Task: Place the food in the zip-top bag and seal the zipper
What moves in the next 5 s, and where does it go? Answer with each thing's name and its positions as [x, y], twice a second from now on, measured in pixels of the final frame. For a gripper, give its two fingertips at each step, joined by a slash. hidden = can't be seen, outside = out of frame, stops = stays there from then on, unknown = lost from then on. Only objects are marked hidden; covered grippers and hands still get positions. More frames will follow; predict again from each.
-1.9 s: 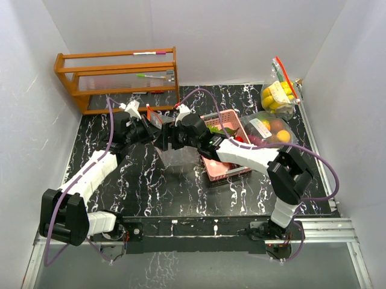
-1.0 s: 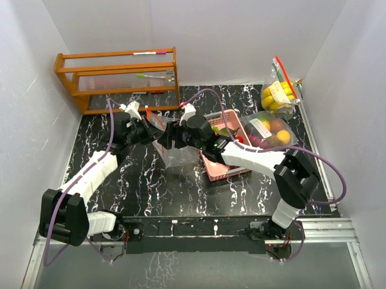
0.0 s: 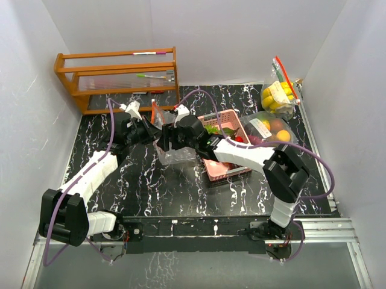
clear zip-top bag with orange zipper: [173, 138] [177, 137] [180, 133] [180, 132] [179, 130] [178, 128] [173, 124] [166, 122] [164, 126] [152, 119] [145, 119]
robot's left gripper: [164, 133]/[165, 133] [165, 132]/[167, 131] [157, 119]/[171, 114] [161, 135]/[168, 130] [164, 130]/[169, 125] [166, 127]/[166, 127] [154, 115]/[154, 115] [144, 126]/[145, 126] [146, 124]/[146, 125] [140, 120]/[141, 120] [137, 118]/[138, 118]
robot's right gripper: [158, 143]/[170, 139] [167, 140]/[169, 140] [177, 134]/[178, 134] [177, 135]/[178, 134] [175, 136]/[177, 135] [176, 132]/[177, 132] [187, 126]/[189, 126] [191, 133]/[193, 133] [179, 143]/[193, 138] [207, 122]/[227, 120] [225, 134]/[243, 137]

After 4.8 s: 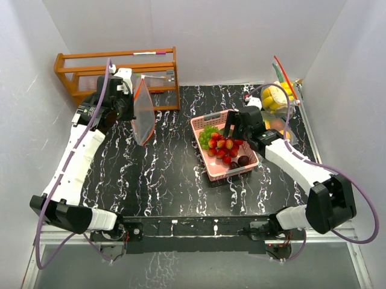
clear zip-top bag with orange zipper: [144, 112] [148, 133] [151, 136] [154, 137] [156, 137] [158, 137] [162, 137] [168, 135] [175, 133] [181, 135] [181, 138]
red fruit bunch with leaves: [226, 146] [225, 146] [224, 146] [224, 146] [225, 145] [222, 128] [198, 132] [189, 132] [182, 132] [180, 134] [178, 142]
robot's left gripper: [131, 112]/[132, 112] [151, 134]/[152, 134] [159, 133]/[160, 133] [160, 134]/[161, 134] [161, 135]/[162, 135] [164, 134]/[165, 134] [170, 133]/[170, 133] [172, 131]/[173, 131] [177, 130]/[177, 130] [174, 127]/[174, 127] [173, 126]/[173, 126]
robot's right gripper: [225, 129]/[243, 132] [225, 135]/[239, 139] [226, 133]/[238, 136] [228, 128]/[239, 131] [231, 128]/[234, 128] [227, 107]/[230, 107] [199, 112]/[200, 111] [186, 116]/[187, 115] [186, 113]/[186, 112] [186, 118]/[188, 117] [181, 126]/[187, 124]

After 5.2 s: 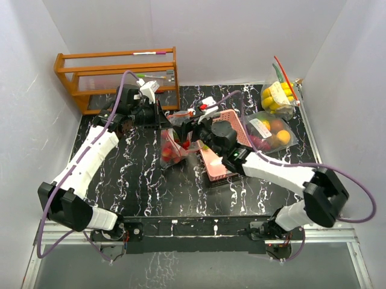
clear zip-top bag with orange zipper: [177, 140] [173, 137] [162, 138] [166, 141] [168, 141] [169, 141] [170, 142] [171, 143] [172, 145] stops
red fruit bunch with leaves: [174, 150] [169, 148] [157, 146] [163, 151] stops
green grape bunch: [207, 136] [207, 136] [207, 136] [207, 137] [210, 128] [214, 116] [209, 118] [198, 130] [187, 142] [182, 149] [180, 151]
robot's left gripper: [172, 126]/[172, 126] [162, 119]/[162, 119] [155, 121]/[156, 121] [157, 124]/[158, 124] [158, 125]/[159, 125] [160, 123]/[160, 123] [165, 124]/[166, 124] [166, 124]/[166, 124] [166, 125]/[166, 125] [165, 126]/[166, 126] [165, 128]/[166, 128]
robot's right gripper: [174, 125]/[190, 117] [195, 95]/[215, 93] [202, 122]/[219, 125] [202, 130]/[218, 133] [212, 134]/[217, 135] [216, 110]/[221, 111] [184, 112]/[188, 110] [169, 129]/[177, 126] [173, 131]/[189, 125] [217, 140]/[237, 139] [224, 167]/[243, 164]

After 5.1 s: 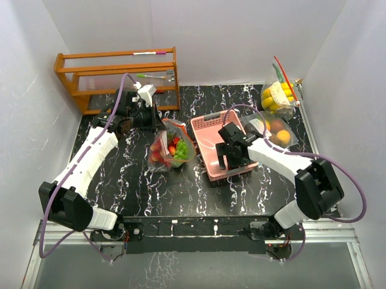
dark plum: hidden hidden [244, 161] [244, 161] [244, 161] [244, 161] [244, 161] hidden hidden hidden [187, 125]
robot's right gripper: [224, 168]/[242, 165] [226, 170]/[236, 168] [215, 141]/[225, 139] [177, 135]/[186, 131] [174, 140]/[190, 132] [213, 150]/[234, 146] [231, 162]/[251, 159] [232, 165]/[250, 161] [234, 166]/[247, 163] [229, 158]/[238, 156] [195, 131]/[204, 128]

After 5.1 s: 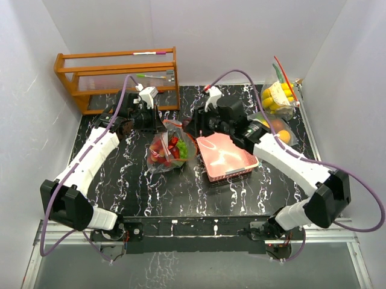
clear zip-top bag with orange zipper: [171, 148] [171, 148] [171, 147] [171, 147] [172, 147] [173, 148] [177, 154] [180, 154] stops
red fruit bunch with leaves: [163, 152] [163, 152] [164, 153] [166, 156] [169, 159] [171, 162] [171, 167] [172, 166] [173, 163] stops
green grape bunch: [181, 151] [181, 151] [180, 150] [179, 147] [178, 143] [179, 143] [186, 154] [189, 156] stops
dark plum: [187, 125] [184, 141] [186, 154] hidden hidden hidden hidden hidden hidden hidden hidden
robot's left gripper: [165, 130]/[166, 130] [165, 129]/[166, 129] [165, 130]/[166, 130] [165, 130]/[166, 130] [164, 125]/[165, 125] [167, 132]/[168, 132] [177, 151]/[177, 151] [174, 138]/[187, 139] [161, 128]/[174, 126] stops
robot's right gripper: [184, 129]/[193, 126] [169, 142]/[184, 135] [179, 137]/[196, 131] [189, 152]/[197, 150] [178, 124]/[179, 123] [179, 135]/[180, 135] [187, 142]/[189, 142] [192, 142]/[197, 140] [201, 127]/[220, 121] [191, 128]/[208, 124] [189, 124]/[207, 120]

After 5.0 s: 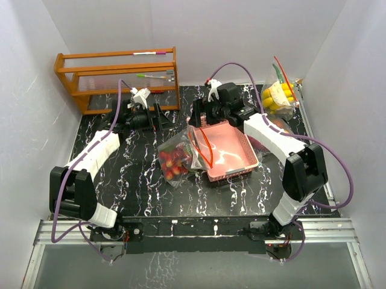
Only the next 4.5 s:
clear zip-top bag with orange zipper: [183, 154] [183, 155] [183, 156] [183, 155] [184, 151] [187, 143] [190, 140] [191, 141] stops
red fruit bunch with leaves: [173, 163] [173, 163] [173, 163] [174, 162] [176, 160] [181, 151] [185, 147] [186, 148] stops
green grape bunch: [192, 158] [192, 158] [192, 158] [192, 157] [195, 152] [197, 144] stops
robot's left gripper: [162, 127]/[174, 125] [162, 127]/[174, 125] [163, 127]/[174, 125] [163, 127]/[174, 125] [165, 127]/[174, 126] [165, 112]/[175, 123] [172, 107]/[176, 126] [173, 108]/[176, 123] [173, 102]/[176, 116] [178, 106]/[179, 114]
robot's right gripper: [189, 122]/[206, 118] [186, 127]/[203, 123] [185, 129]/[202, 124] [192, 136]/[203, 133] [195, 133]/[196, 132] [193, 118]/[194, 118] [190, 119]/[190, 118] stops

